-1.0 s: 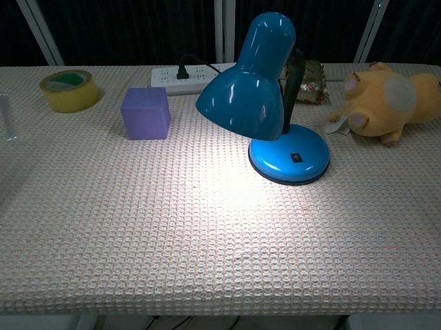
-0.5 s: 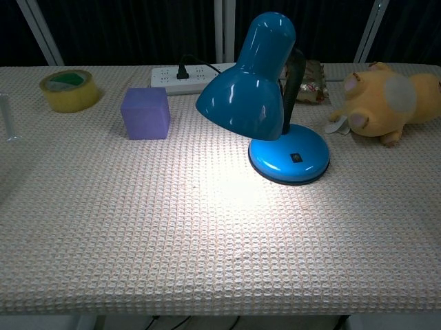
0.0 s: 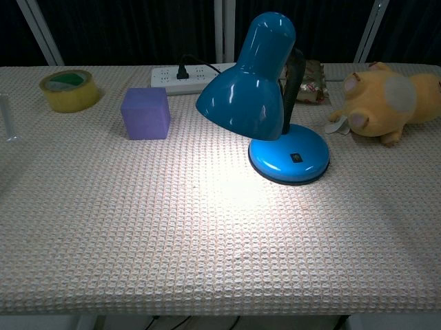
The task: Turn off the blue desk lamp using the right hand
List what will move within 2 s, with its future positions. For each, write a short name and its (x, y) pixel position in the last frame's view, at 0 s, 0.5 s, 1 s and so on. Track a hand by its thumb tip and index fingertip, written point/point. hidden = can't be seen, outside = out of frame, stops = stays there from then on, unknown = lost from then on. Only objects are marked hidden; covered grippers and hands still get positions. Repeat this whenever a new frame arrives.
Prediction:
right robot hand: outside (371, 188)/(326, 141) (353, 188)/(310, 148) (337, 192)/(294, 153) (333, 194)/(290, 154)

